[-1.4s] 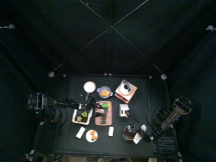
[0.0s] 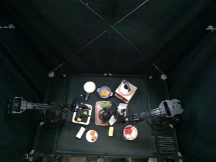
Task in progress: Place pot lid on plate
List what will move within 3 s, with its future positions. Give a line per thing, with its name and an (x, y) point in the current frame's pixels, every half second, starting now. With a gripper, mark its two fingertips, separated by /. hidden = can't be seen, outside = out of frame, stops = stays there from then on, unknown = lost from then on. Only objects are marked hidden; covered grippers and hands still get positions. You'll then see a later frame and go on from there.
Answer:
right gripper: (105, 116)/(106, 113) (106, 117)/(107, 114) (106, 117)/(108, 114) (106, 116)/(108, 113) (106, 114)/(108, 110) stops

